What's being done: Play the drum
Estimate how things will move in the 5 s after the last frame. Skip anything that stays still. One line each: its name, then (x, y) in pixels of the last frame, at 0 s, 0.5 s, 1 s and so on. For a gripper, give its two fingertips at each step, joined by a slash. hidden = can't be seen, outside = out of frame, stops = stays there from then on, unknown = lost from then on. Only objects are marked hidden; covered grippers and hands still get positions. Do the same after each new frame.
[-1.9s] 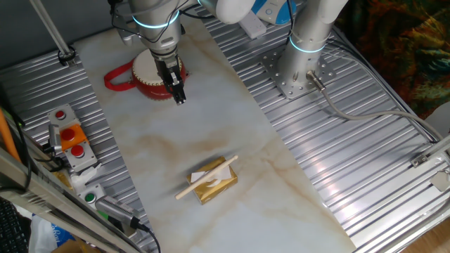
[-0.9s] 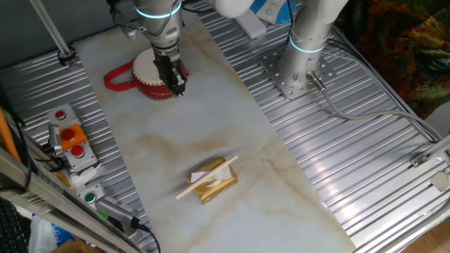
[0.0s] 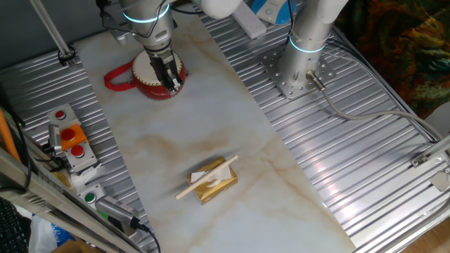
gripper: (173, 93)/(173, 93) (172, 92)/(172, 92) (172, 92)/(172, 92) (173, 92)/(173, 92) (172, 92)/(172, 92) (172, 92)/(172, 92) (173, 94)/(173, 94) (173, 104)/(173, 104) (178, 121)/(178, 121) (191, 153)/(191, 153) (195, 164)/(195, 164)

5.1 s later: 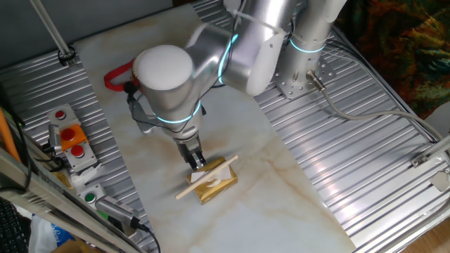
wooden drumstick: (207, 177) (207, 177) (207, 177) (207, 177) (207, 177) (206, 173) (203, 167) (200, 160) (190, 139) (184, 124) (180, 113)
gripper: (195, 164)/(195, 164) (193, 170)/(193, 169) (188, 193)/(185, 187) (189, 192)/(186, 187) (190, 193)/(187, 188) (190, 194)/(187, 190) (189, 191)/(187, 188) (189, 186)/(186, 184) (185, 169)/(182, 168) (178, 138)/(174, 137) (176, 130)/(173, 130)

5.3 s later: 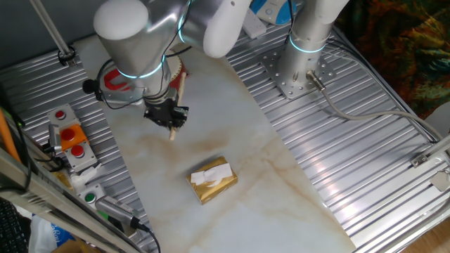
wooden drumstick: (178, 107) (167, 98) (164, 88) (162, 83) (162, 80) (162, 79) (162, 79) (161, 87) (160, 90) (160, 86) (160, 85)
gripper: (176, 129)/(172, 129) (174, 119)/(170, 119) (172, 109)/(168, 109) (171, 103)/(168, 104) (171, 98)/(167, 99) (170, 99)/(166, 100) (170, 99)/(167, 100) (170, 109)/(166, 110) (169, 109)/(165, 110) (168, 106)/(165, 106) (168, 105)/(164, 106)

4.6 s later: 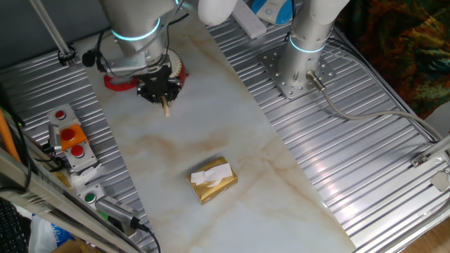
wooden drumstick: (160, 86) (160, 84) (160, 86) (160, 101) (162, 105) (164, 105) (176, 114) (199, 132) (212, 142) (218, 148) (217, 156)
gripper: (168, 105)/(164, 106) (168, 105)/(164, 106) (169, 106)/(165, 107) (168, 127)/(164, 128) (171, 123)/(167, 124) (170, 127)/(166, 127) (173, 138)/(169, 137) (187, 153)/(184, 151) (200, 163)/(197, 161) (200, 165)/(199, 162) (198, 171)/(196, 168)

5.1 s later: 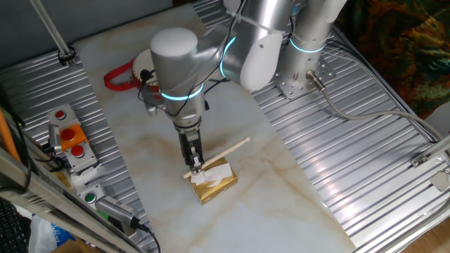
wooden drumstick: (217, 158) (214, 163) (213, 168) (212, 174) (214, 181) stops
gripper: (196, 173)/(195, 170) (194, 178)/(193, 176) (191, 184)/(190, 181) (190, 186)/(189, 183) (192, 189)/(189, 180) (193, 188)/(188, 178) (191, 182)/(187, 177) (179, 153)/(175, 149) (171, 120)/(167, 117) (169, 111)/(167, 110) (169, 110)/(169, 110)

